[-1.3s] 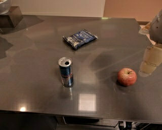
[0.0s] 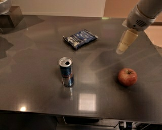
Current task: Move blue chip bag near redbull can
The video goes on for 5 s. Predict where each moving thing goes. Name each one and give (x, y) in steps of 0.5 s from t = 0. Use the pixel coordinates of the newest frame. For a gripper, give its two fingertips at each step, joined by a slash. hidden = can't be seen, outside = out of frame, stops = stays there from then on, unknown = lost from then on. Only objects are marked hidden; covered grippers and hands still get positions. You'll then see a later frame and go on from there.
blue chip bag: (80, 39) (80, 39) (80, 39) (80, 39) (80, 39) (80, 39) (80, 39) (79, 38) (78, 40) (79, 41) (80, 46)
robot gripper: (119, 53)/(123, 25) (107, 49)/(112, 24) (94, 45)/(101, 23) (91, 45)/(98, 24) (87, 44)/(95, 25) (86, 45)/(94, 26) (85, 45)/(93, 27) (86, 43)/(90, 34) (87, 40)/(88, 38) (89, 41)/(90, 38) (91, 44)/(92, 42)

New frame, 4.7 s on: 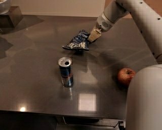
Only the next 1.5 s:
blue chip bag: (79, 42) (80, 48) (81, 55) (79, 60)
robot gripper: (89, 41)/(90, 38) (91, 47)/(92, 44) (91, 53)/(91, 50) (90, 57)/(90, 54)

